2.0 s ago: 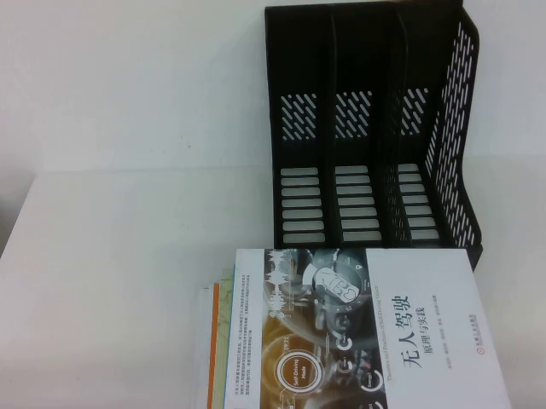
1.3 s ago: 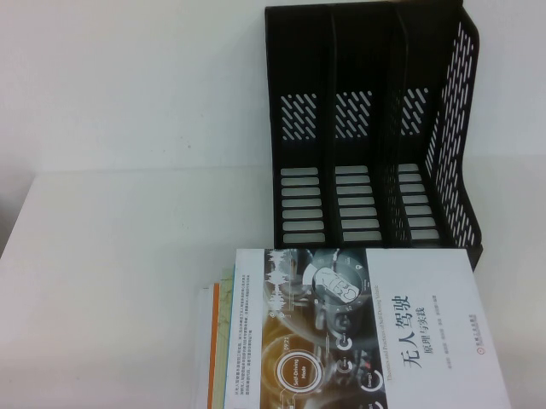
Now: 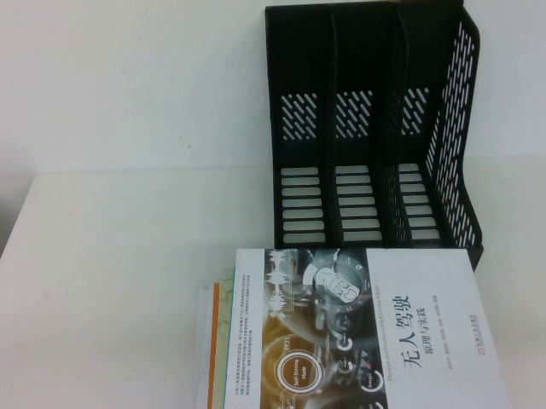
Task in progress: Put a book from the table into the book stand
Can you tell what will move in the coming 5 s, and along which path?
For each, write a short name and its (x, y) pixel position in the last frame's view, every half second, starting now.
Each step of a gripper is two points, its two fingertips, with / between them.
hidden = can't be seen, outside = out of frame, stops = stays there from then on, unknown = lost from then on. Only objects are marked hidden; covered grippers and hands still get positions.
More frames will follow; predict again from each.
white book with car dashboard cover: (360, 336) (360, 336) (360, 336) (360, 336) (359, 336) (357, 336) (357, 336) (357, 336) (357, 336) (335, 334) (301, 334)
robot's left gripper: outside outside (30, 272)/(30, 272) (59, 268)/(59, 268) (81, 286)/(81, 286) (116, 286)/(116, 286) (159, 285)/(159, 285) (158, 286)/(158, 286) (157, 293)/(157, 293) (147, 283)/(147, 283) (150, 253)/(150, 253)
robot's right gripper: outside outside outside (507, 352)/(507, 352) (495, 356)/(495, 356) (494, 301)/(494, 301) (514, 346)/(514, 346) (506, 358)/(506, 358) (496, 359)/(496, 359) (481, 335)/(481, 335) (434, 341)/(434, 341)

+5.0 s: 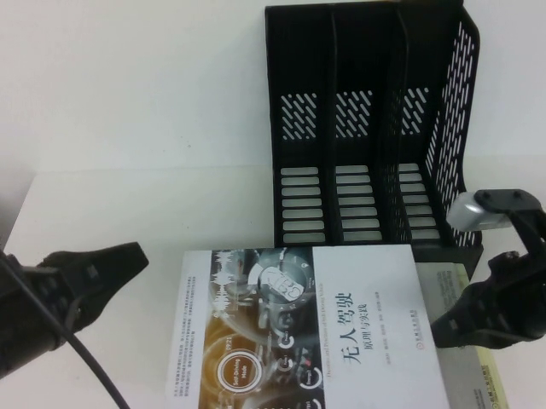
white book with car dashboard cover: (301, 334) (279, 335) (266, 336) (264, 336) (263, 336) (258, 336) (249, 335) (222, 331) (176, 297) (119, 254) (118, 250)
robot's left gripper: (150, 253)/(150, 253) (150, 222)/(150, 222) (124, 288)/(127, 286) (117, 292)/(146, 259) (131, 328)/(158, 291) (160, 343)/(177, 299) (195, 338)/(205, 316) (182, 330)/(191, 313) (135, 248)/(146, 230) (94, 152)/(104, 146) (115, 170)/(124, 167)
robot's right gripper: (434, 341)/(434, 341) (406, 338)/(406, 338) (396, 340)/(396, 340) (395, 340)/(395, 340) (394, 339)/(394, 339) (390, 336)/(390, 336) (374, 328)/(374, 328) (386, 332)/(386, 332) (409, 331)/(410, 331) (486, 295)/(486, 295) (489, 283)/(490, 282)

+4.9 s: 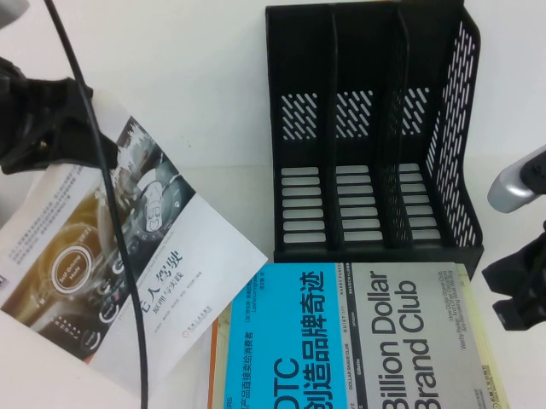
white book with car dashboard cover: (118, 249) (118, 253) (101, 223) (148, 181) (195, 140) (242, 98) (260, 65) (288, 108) (291, 136) (290, 139) (288, 141)
robot's left gripper: (115, 166)/(124, 163) (114, 172)/(123, 170) (100, 137)/(109, 134) (98, 82)/(108, 78) outside (226, 8)/(234, 3) outside (280, 30)/(288, 25) (284, 77)/(292, 73) (268, 62)/(300, 48) outside
robot's right gripper: (490, 283)/(490, 283) (489, 282)/(489, 282) (488, 282)/(488, 282) (485, 263)/(485, 263) (543, 236)/(543, 236) outside (541, 238)/(541, 238) (538, 236)/(538, 236) (536, 236)/(536, 236) (544, 247)/outside outside

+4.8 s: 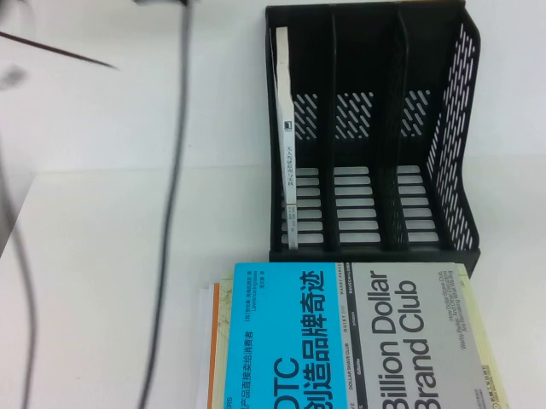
robot's left gripper: outside outside (102, 113)/(103, 113) (103, 186)/(104, 186) (105, 246)/(106, 246) outside outside stops

